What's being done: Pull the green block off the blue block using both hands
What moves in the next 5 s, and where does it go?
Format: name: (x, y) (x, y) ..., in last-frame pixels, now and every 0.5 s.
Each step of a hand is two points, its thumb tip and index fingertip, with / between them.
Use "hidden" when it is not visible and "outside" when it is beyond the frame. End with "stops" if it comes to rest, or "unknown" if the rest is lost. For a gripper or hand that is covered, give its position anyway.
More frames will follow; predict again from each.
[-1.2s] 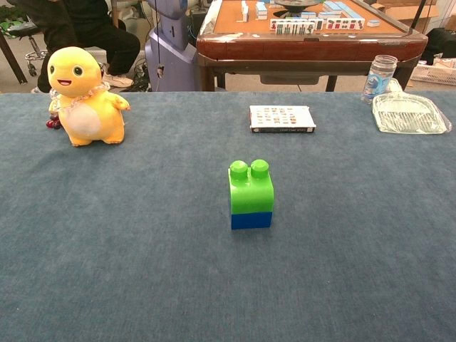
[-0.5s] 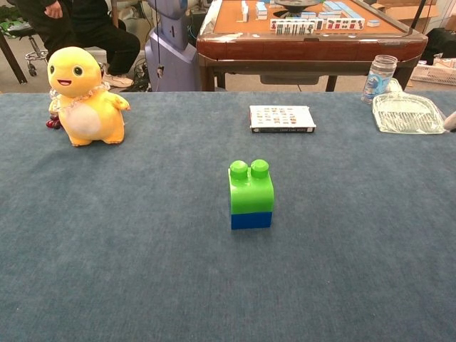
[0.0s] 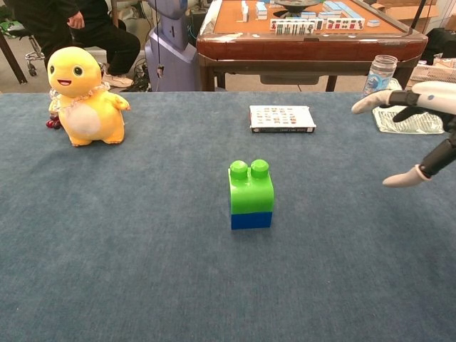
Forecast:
green block: (251, 187) (251, 187) (251, 187) (250, 189) (249, 192) (252, 165) (269, 82) (252, 40) (219, 32) (198, 33) (190, 35)
blue block: (250, 208) (250, 208) (250, 208) (250, 210) (249, 212) (249, 190) (261, 113) (241, 76) (208, 69) (187, 72) (180, 74)
left robot hand: outside outside outside outside outside outside (26, 135)/(46, 53) (78, 110)/(97, 47) (144, 82)/(157, 41) (164, 83)/(168, 43) (168, 83)/(165, 45)
right robot hand: (383, 183)/(353, 110) (312, 195)/(290, 139) (274, 202)/(259, 156) (259, 208)/(251, 164) (250, 214)/(247, 170) (251, 188)/(254, 144) (266, 106)/(275, 57) (248, 64)/(260, 14) (216, 54)/(227, 5) (192, 54)/(205, 7) (185, 57)/(197, 8)

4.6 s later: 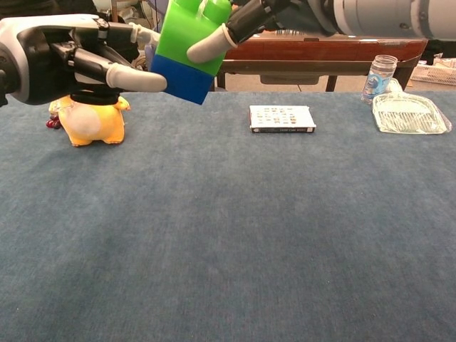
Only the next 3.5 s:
green block: (194, 34) (189, 36) (185, 36) (188, 32) (231, 31) (286, 135) (296, 224) (295, 229)
blue block: (183, 73) (179, 75) (176, 77) (174, 82) (175, 108) (195, 160) (271, 163) (275, 163)
left robot hand: (166, 84)/(168, 44) (168, 83)/(165, 45) (170, 83)/(161, 47) (168, 89)/(158, 53) (167, 125)/(161, 84) (186, 180)/(199, 129) (152, 161)/(166, 92) (19, 82)/(19, 65)
right robot hand: (188, 55)/(201, 7) (184, 57)/(196, 9) (180, 58)/(193, 9) (182, 53)/(195, 5) (225, 53)/(239, 5) (287, 157)/(286, 110) (315, 136)/(304, 67) (424, 128)/(395, 67)

